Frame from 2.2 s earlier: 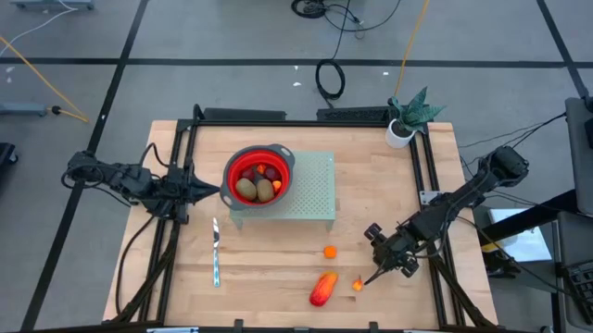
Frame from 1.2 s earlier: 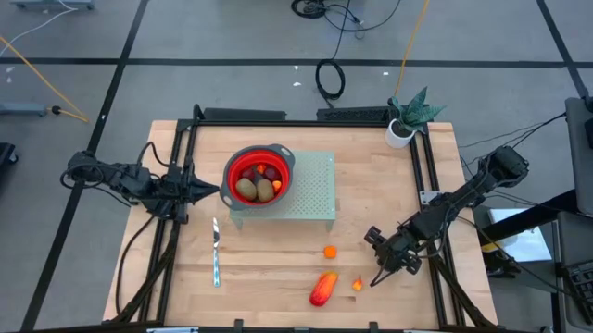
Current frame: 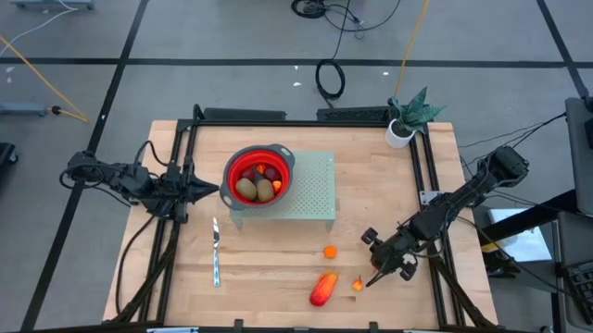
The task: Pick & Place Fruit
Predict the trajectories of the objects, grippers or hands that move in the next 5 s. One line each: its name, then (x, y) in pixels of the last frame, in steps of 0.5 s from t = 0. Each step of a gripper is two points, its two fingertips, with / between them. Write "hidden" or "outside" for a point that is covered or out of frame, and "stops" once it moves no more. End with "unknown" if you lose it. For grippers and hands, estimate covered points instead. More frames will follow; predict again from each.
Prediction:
small red-orange fruit with stem: hidden (367, 267) (347, 262) (327, 243) (317, 217) (316, 193) (316, 171) (308, 169) (301, 166) (293, 165) (283, 166)
robot's left gripper: (220, 189)/(220, 189) (221, 190)/(221, 191) (211, 189)/(211, 189) (205, 186)/(205, 187) (205, 186)/(205, 186) (205, 186)/(205, 186) (205, 186)/(205, 186) (205, 186)/(205, 186) (205, 186)/(205, 186) (205, 185)/(205, 187) (199, 167)/(199, 168)
robot's right gripper: (378, 269)/(372, 263) (369, 271)/(364, 264) (347, 268)/(344, 260) (323, 252)/(321, 243) (314, 223)/(312, 215) (314, 192)/(311, 190) (315, 170)/(312, 173) (311, 173)/(310, 170) (303, 169)/(304, 161) (286, 171)/(288, 162) (268, 176)/(269, 166)

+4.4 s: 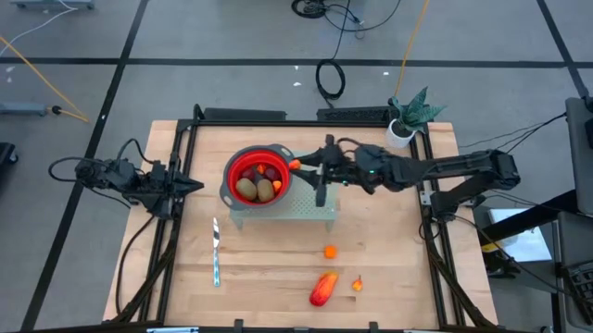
small red-orange fruit with stem: (295, 165) (285, 166) (275, 166) (266, 167) (267, 166) (268, 164) (269, 164) (270, 164) (267, 162) (257, 156) (253, 158)
robot's left gripper: (205, 185)/(205, 187) (199, 171)/(199, 172) (220, 173)/(219, 175) (240, 173)/(241, 186) (256, 164)/(260, 179) (264, 159)/(269, 173) (265, 159)/(269, 171) (267, 166)/(268, 167) (267, 167)/(267, 167) (255, 159)/(255, 159) (250, 160)/(250, 160)
robot's right gripper: (290, 169)/(292, 161) (271, 175)/(272, 166) (263, 172)/(265, 162) (263, 171)/(265, 161) (266, 169)/(268, 160) (267, 166)/(268, 157) (267, 166)/(269, 157) (267, 166)/(269, 157) (267, 169)/(269, 157) (272, 166)/(277, 150) (277, 166)/(279, 158)

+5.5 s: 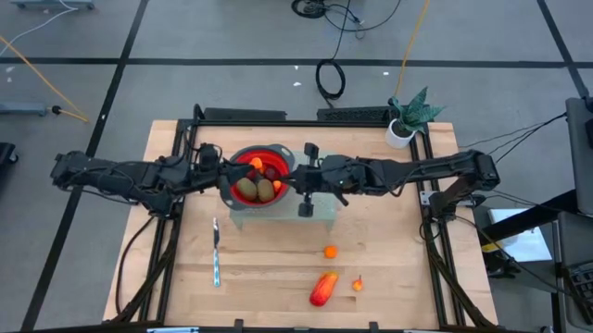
robot's left gripper: (253, 165)/(254, 165) (255, 166)/(256, 166) (251, 158)/(251, 158) (258, 158)/(259, 158) (253, 158)/(253, 158) (253, 160)/(253, 160) (254, 163)/(254, 163) (256, 168)/(257, 168) (255, 166)/(258, 169) (249, 165)/(254, 169) (228, 152)/(230, 156)
robot's right gripper: (279, 179)/(279, 179) (287, 189)/(287, 189) (299, 189)/(299, 189) (326, 187)/(326, 187) (350, 198)/(350, 198) (366, 192)/(366, 192) stops

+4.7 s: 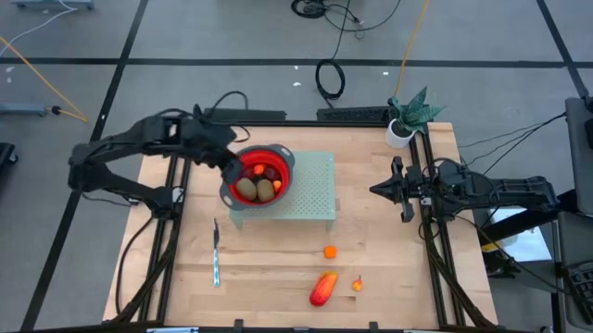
robot's left gripper: (241, 159)/(245, 164) (222, 152)/(223, 154) (220, 155)/(220, 156) (218, 173)/(219, 173) (213, 185)/(213, 185) (205, 184)/(205, 185) (211, 190)/(211, 191) (211, 194)/(211, 194) (211, 199)/(210, 200) stops
robot's right gripper: (369, 190)/(369, 190) (369, 190)/(369, 190) (369, 190)/(369, 190) (362, 198)/(362, 198) (358, 207)/(358, 207) (353, 218)/(353, 218) (347, 239)/(347, 239) (347, 253)/(347, 253) (341, 249)/(341, 249) (335, 258)/(332, 256) (338, 265)/(330, 258)

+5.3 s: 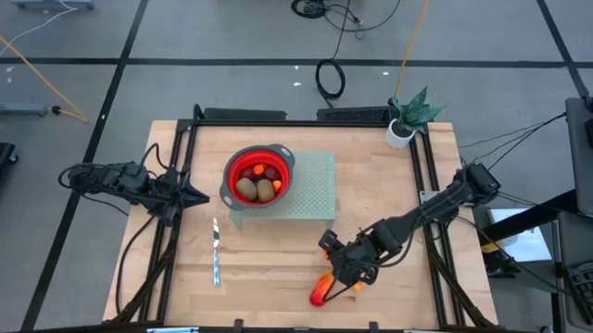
round orange mandarin: (330, 252) hidden hidden hidden hidden hidden hidden (295, 258) (286, 246) (275, 230) (271, 224)
robot's right gripper: (340, 269)/(330, 260) (339, 265)/(327, 258) (336, 259)/(324, 252) (337, 256)/(325, 250) (339, 255)/(328, 249) (333, 256)/(326, 251) (317, 258)/(310, 251) (298, 262)/(295, 251) (279, 258)/(279, 247) (273, 237)/(275, 235) (270, 227)/(270, 228)

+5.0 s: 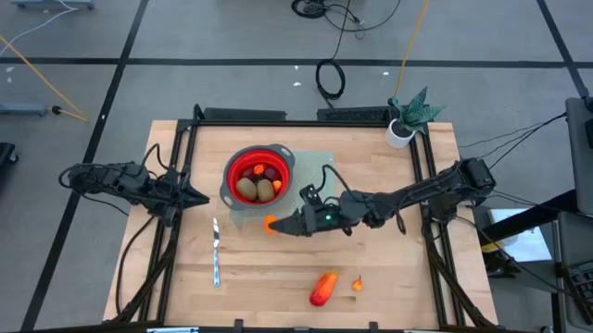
round orange mandarin: (271, 224) (271, 220) (278, 194) (280, 176) (282, 161) (272, 166) (271, 166) (271, 166) (271, 176) stops
robot's left gripper: (210, 201)/(210, 202) (210, 201)/(210, 202) (210, 201)/(210, 202) (210, 201)/(210, 202) (210, 201)/(210, 202) (210, 201)/(210, 202) (209, 190)/(209, 191) (225, 171)/(225, 172) (248, 182)/(247, 184) (259, 174)/(261, 189) (264, 170)/(267, 187)
robot's right gripper: (270, 227)/(270, 228) (272, 226)/(269, 222) (277, 204)/(276, 196) (280, 183)/(282, 174) (281, 168)/(283, 158) (272, 173)/(274, 163) (271, 173)/(273, 164) (271, 173)/(273, 164) (270, 182)/(271, 172) stops

